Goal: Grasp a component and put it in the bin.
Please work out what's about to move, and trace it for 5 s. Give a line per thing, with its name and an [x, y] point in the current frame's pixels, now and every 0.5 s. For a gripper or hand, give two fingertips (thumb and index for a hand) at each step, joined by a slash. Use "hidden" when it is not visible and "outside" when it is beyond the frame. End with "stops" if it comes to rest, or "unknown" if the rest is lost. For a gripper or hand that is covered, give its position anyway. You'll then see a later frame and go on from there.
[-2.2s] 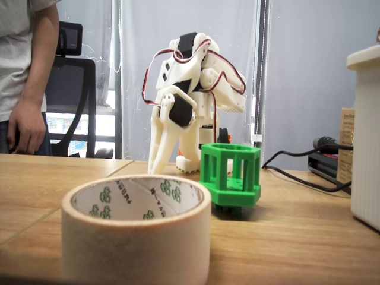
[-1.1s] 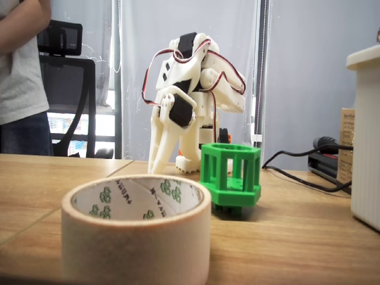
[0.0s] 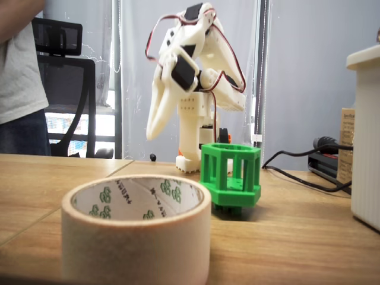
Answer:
green hexagonal plastic component: [230, 179] [230, 179] [230, 179] [230, 179] [230, 177] [229, 169] [229, 175] [230, 180] [226, 183] [216, 180] [209, 174]
white robot gripper: [148, 138]/[151, 140] [148, 117]/[152, 118] [148, 96]/[152, 96] [180, 104]/[203, 105] [212, 139]/[241, 140] [208, 162]/[235, 158] [199, 155]/[226, 155] [190, 148]/[218, 152] [184, 148]/[213, 154] [185, 159]/[213, 164] [187, 165]/[213, 169]

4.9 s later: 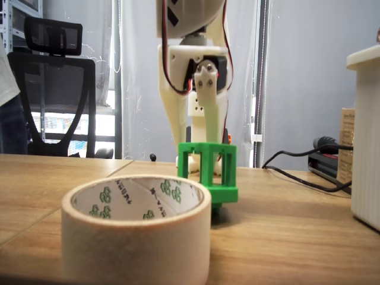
green hexagonal plastic component: [208, 178] [216, 157] [224, 137] [232, 115] [222, 91] [177, 85] [155, 97] [134, 110] [122, 119] [130, 150] [134, 172]
beige masking tape roll: [136, 235] [132, 236] [129, 237] [125, 239] [125, 239] [125, 239] [125, 239] [125, 239] [125, 239] [126, 237] [127, 234]
white robot gripper: [185, 168]/[213, 172] [194, 150]/[215, 154] [202, 133]/[218, 137] [210, 114]/[221, 117] [200, 92]/[212, 96] [162, 87]/[172, 91] [141, 100]/[152, 105] [119, 113]/[132, 119] [107, 124]/[120, 129] [113, 148]/[129, 153] [113, 138]/[136, 141]

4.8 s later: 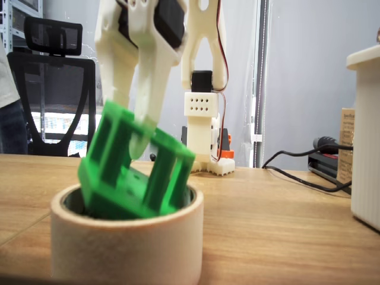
green hexagonal plastic component: [134, 169] [133, 177] [132, 181] stops
white robot gripper: [114, 153]/[135, 159] [111, 114]/[138, 115] [109, 80]/[140, 75] [118, 28]/[139, 20] [107, 32]/[113, 31] [111, 95]/[114, 96] [119, 143]/[123, 145] [131, 162]/[136, 164] [142, 170]/[147, 171] stops

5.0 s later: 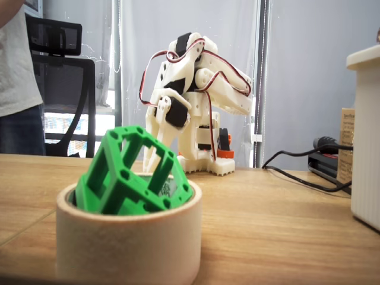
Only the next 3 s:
human hand: outside outside outside [34, 146]/[42, 154] [33, 146]/[41, 152] [32, 146]/[39, 148] [31, 146]/[38, 145]

